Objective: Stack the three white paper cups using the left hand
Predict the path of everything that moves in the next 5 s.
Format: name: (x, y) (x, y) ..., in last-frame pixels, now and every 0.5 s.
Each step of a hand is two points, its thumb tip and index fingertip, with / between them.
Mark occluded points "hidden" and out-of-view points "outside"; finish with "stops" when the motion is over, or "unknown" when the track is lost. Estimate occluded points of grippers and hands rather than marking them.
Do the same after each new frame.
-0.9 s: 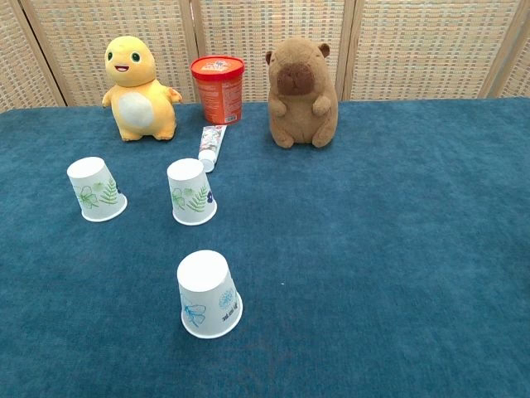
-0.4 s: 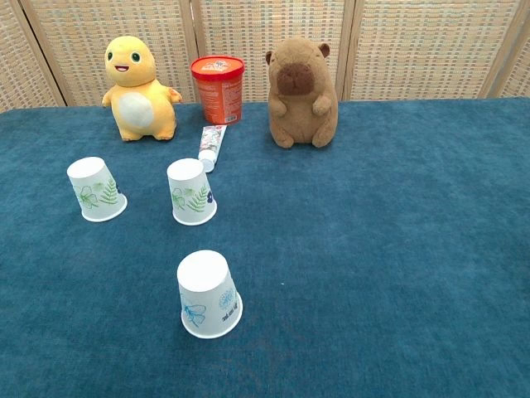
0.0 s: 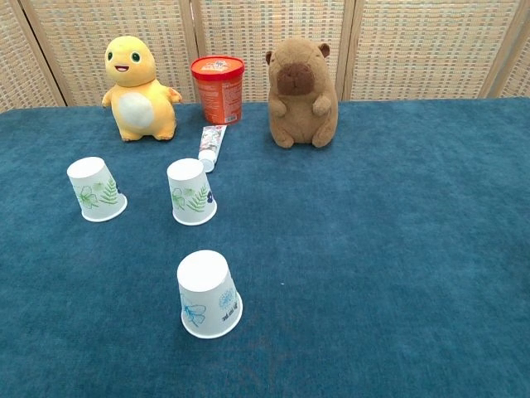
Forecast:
white paper cup with blue flowers: (209, 294) (209, 294) (209, 294) (209, 294) (209, 294) (209, 294) (210, 294) (207, 286) (184, 234) (161, 174) (167, 154)
five-fingered robot hand: outside outside (14, 261)/(80, 148) (55, 261)/(125, 166) (119, 273)/(189, 196) (162, 286)/(228, 216) (182, 295)/(235, 242) (183, 289)/(222, 249) (160, 234)/(192, 197) (138, 173)/(165, 138) (148, 153)/(168, 120)

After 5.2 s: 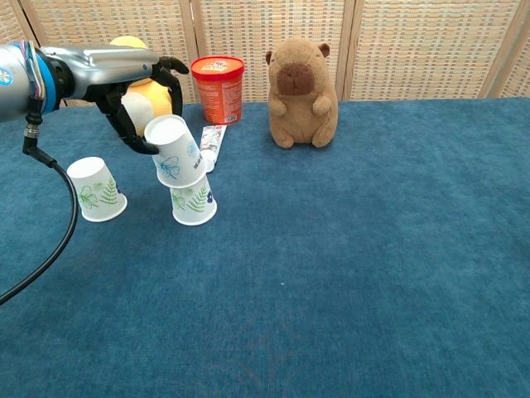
white paper cup with blue flowers: (176, 152) (184, 174) (190, 186) stops
white paper cup with green leaves: (97, 189) (97, 189) (97, 189) (97, 189) (97, 189) (93, 189) (94, 180) (123, 138) (157, 136) (176, 158) (187, 180)
five-fingered robot hand: (158, 151)/(176, 119) (155, 163)/(185, 115) (97, 153)/(137, 87) (22, 173)/(60, 125) (38, 185)/(70, 140) (58, 187)/(81, 150) (73, 177)/(87, 150) (99, 133)/(113, 103) (135, 131)/(149, 100) (148, 145)/(166, 104) (125, 159)/(155, 96)

